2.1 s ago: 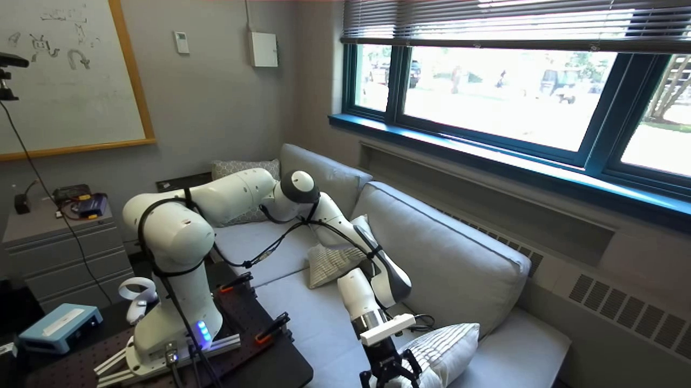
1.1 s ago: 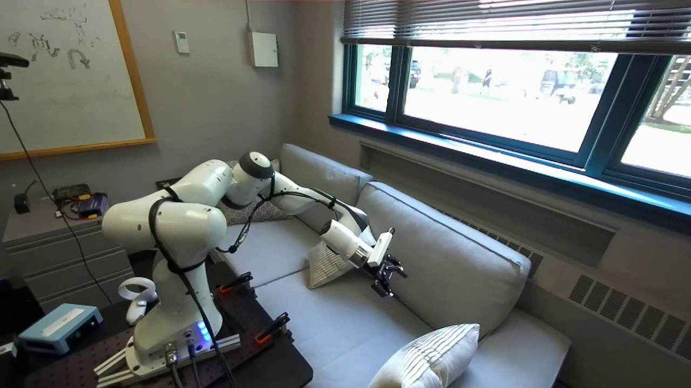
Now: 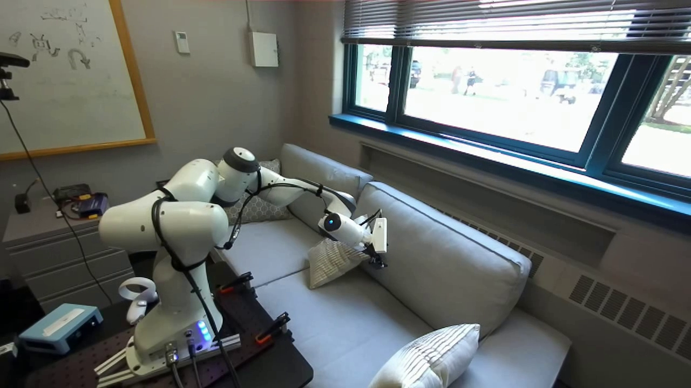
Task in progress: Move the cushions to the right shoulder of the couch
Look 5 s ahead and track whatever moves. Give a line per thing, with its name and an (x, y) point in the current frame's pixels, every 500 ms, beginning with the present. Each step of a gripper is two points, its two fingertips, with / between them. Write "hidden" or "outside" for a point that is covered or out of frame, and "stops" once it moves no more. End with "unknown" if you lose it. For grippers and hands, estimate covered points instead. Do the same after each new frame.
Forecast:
gripper: (386, 245)/(385, 264) (404, 264)/(400, 286) (393, 249)/(385, 269) (386, 236)/(378, 254) (385, 238)/(377, 256) (372, 233)/(365, 250) (357, 238)/(353, 254) (353, 241)/(352, 257) (360, 245)/(359, 256) (366, 249)/(366, 251) (372, 248)/(372, 249)

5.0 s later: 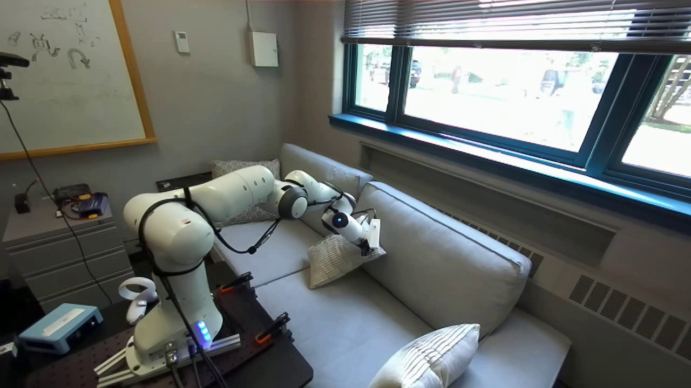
gripper: (372, 248)/(372, 249) (369, 239)/(368, 240) (358, 221)/(356, 229) (353, 210)/(349, 226) (354, 214)/(350, 230) (361, 229)/(357, 245) (359, 245)/(354, 262) (362, 244)/(357, 260) (370, 233)/(365, 249) (365, 240)/(359, 254) (365, 241)/(363, 247)

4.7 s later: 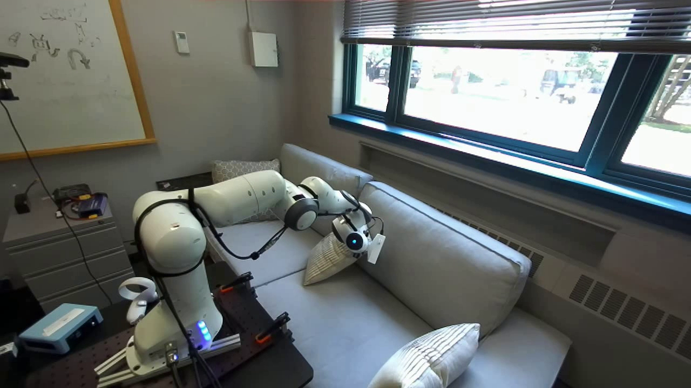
white striped cushion: (337, 254) (339, 255) (353, 265) (383, 288) (425, 309) (449, 319) (464, 327) (460, 320) (443, 314) (425, 307) (405, 303)
gripper: (364, 240)/(360, 251) (368, 244)/(367, 246) (385, 252)/(385, 254) (420, 271)/(419, 272) (461, 301)/(459, 303) (479, 328)/(477, 330) (491, 346)/(489, 347) (489, 332)/(487, 334) (451, 292)/(450, 294) (416, 280)/(414, 282) (394, 295)/(392, 296)

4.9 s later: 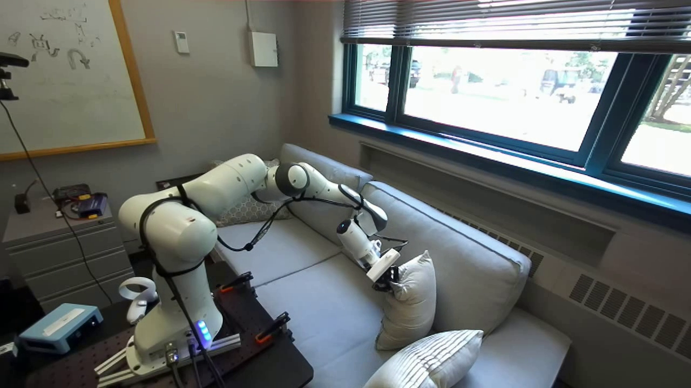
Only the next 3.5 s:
white striped cushion: (409, 302) (379, 308) (352, 315) (355, 328) (360, 342) (359, 346) (374, 339) (394, 332)
gripper: (400, 291)/(399, 292) (343, 320)/(341, 321) (312, 342)/(310, 344) (319, 368)/(317, 369) outside outside outside (402, 366)/(375, 376)

